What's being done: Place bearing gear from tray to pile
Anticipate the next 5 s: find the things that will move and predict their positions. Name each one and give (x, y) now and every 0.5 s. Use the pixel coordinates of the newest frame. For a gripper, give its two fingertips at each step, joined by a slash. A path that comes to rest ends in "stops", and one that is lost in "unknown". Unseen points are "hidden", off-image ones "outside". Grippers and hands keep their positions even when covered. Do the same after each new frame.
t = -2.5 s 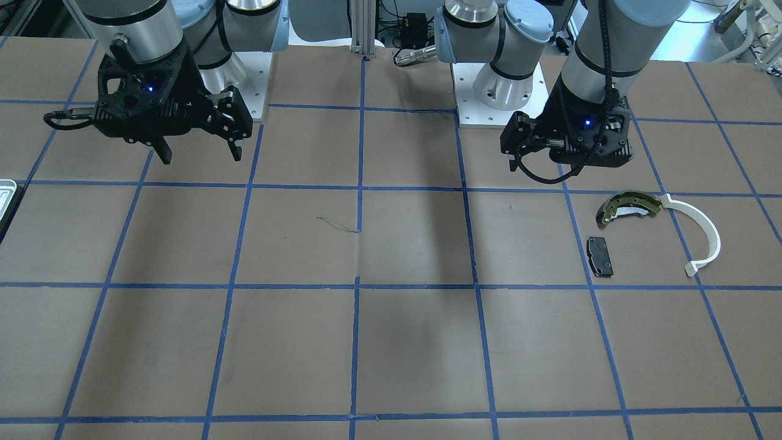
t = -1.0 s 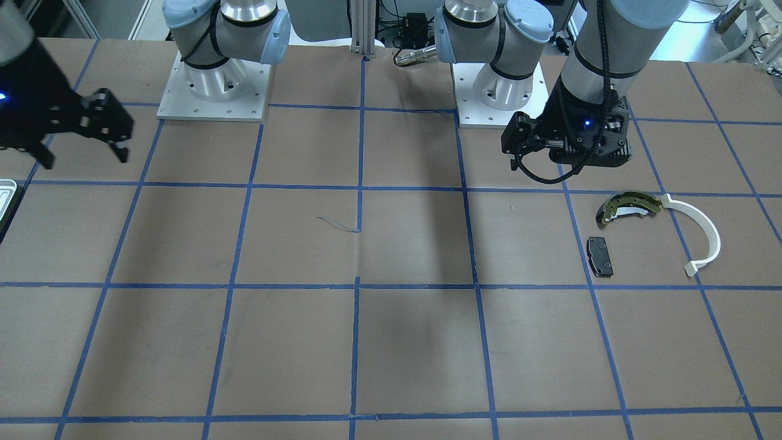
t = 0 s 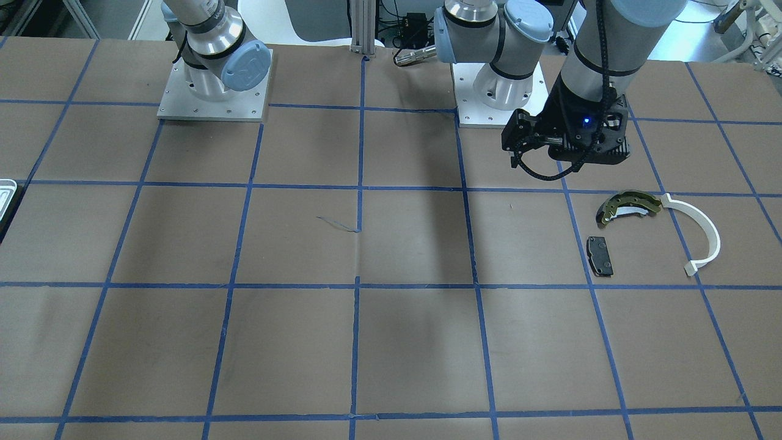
robot's right gripper: outside outside outside outside outside outside outside (22, 247)/(13, 248) (219, 256)/(211, 256) (369, 252)/(362, 252) (389, 252)/(375, 251)

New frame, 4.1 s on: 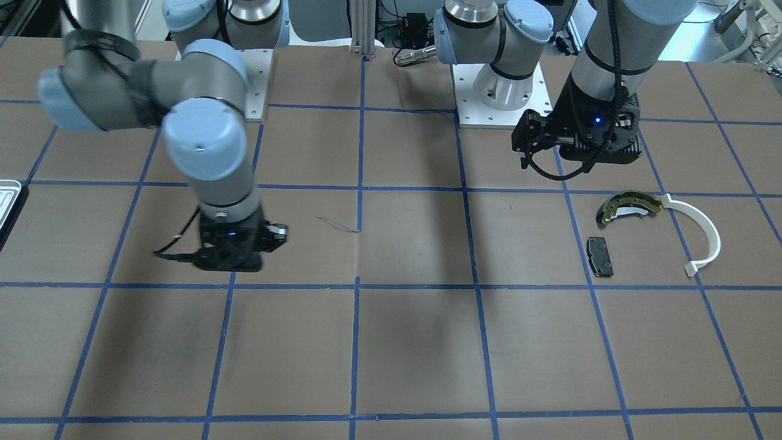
robot's left gripper: (580, 170)/(524, 166) (575, 171)/(519, 165) (575, 171)/(519, 165) (572, 183)/(518, 179) (518, 224)/(466, 223) (454, 254)/(405, 254) (432, 258)/(387, 256) (428, 258)/(387, 257) (424, 261)/(387, 259) (418, 261)/(390, 260) (410, 261)/(399, 261)
robot's right gripper: (253, 255)/(245, 255) (379, 252)/(372, 251) (386, 255)/(368, 253) (252, 261)/(200, 264) (76, 235)/(19, 252) outside outside outside outside outside outside

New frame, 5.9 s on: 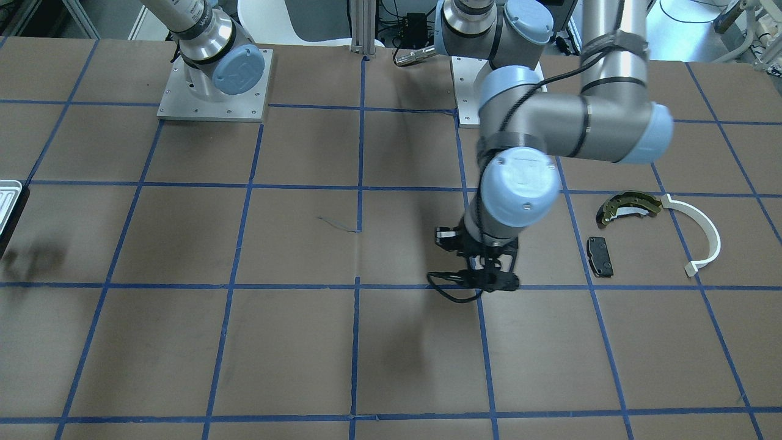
robot's left gripper: (507, 255)/(494, 254) (632, 255)/(620, 254) (657, 259)/(646, 257) (643, 254)/(633, 252) (632, 247)/(622, 246) (638, 248)/(627, 246) (668, 252)/(628, 246) (614, 250)/(566, 243) (503, 240)/(454, 235) (452, 243)/(404, 239) (427, 254)/(382, 252)
robot's right gripper: outside (61, 258)/(47, 265) (219, 264)/(206, 269) (348, 257)/(337, 259) (394, 260)/(381, 261) (329, 278)/(279, 280) (230, 243)/(167, 245) (223, 179)/(158, 181) (233, 167)/(172, 169) (227, 172)/(167, 175) (235, 178)/(177, 181)

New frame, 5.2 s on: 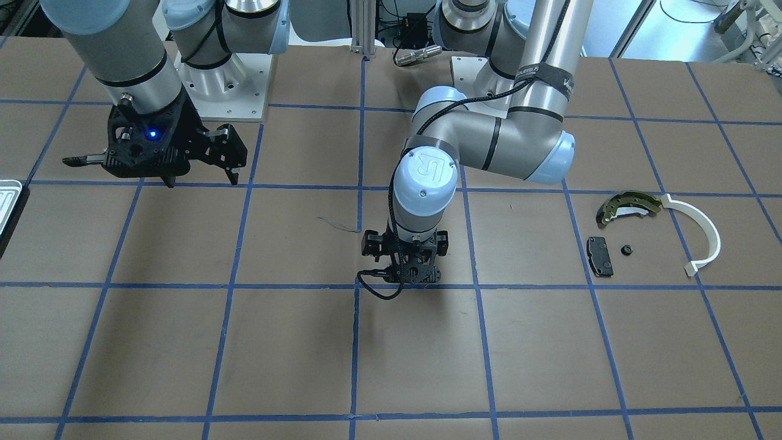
robot's left gripper: (423, 258)/(379, 257) (415, 265)/(378, 265) (411, 267)/(376, 267) (401, 266)/(384, 266) (409, 267)/(398, 267) (511, 278)/(499, 277) (641, 263)/(629, 263) (677, 251)/(667, 250) (659, 250)/(650, 249) (647, 251)/(637, 250) (646, 250)/(636, 249)

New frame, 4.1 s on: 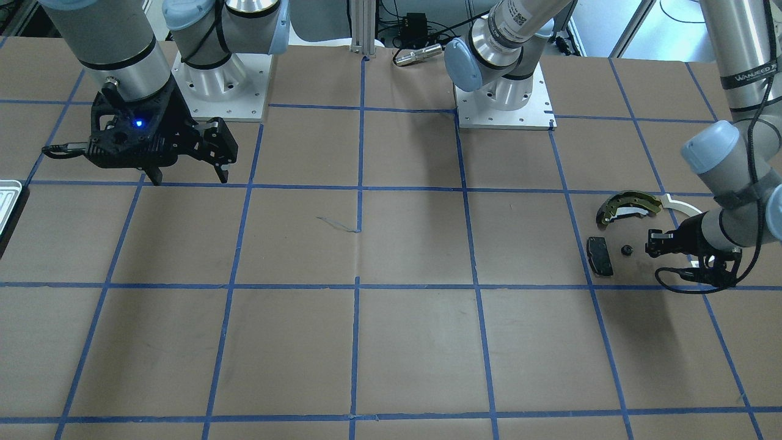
robot's left gripper: (657, 251)/(647, 249) (646, 251)/(637, 250) (645, 250)/(635, 249) (651, 248)/(634, 245) (697, 250)/(656, 245) (732, 245)/(683, 237) (684, 235)/(628, 229) (588, 210)/(529, 203) (538, 189)/(482, 178) (551, 188)/(496, 178) (558, 187)/(503, 177)

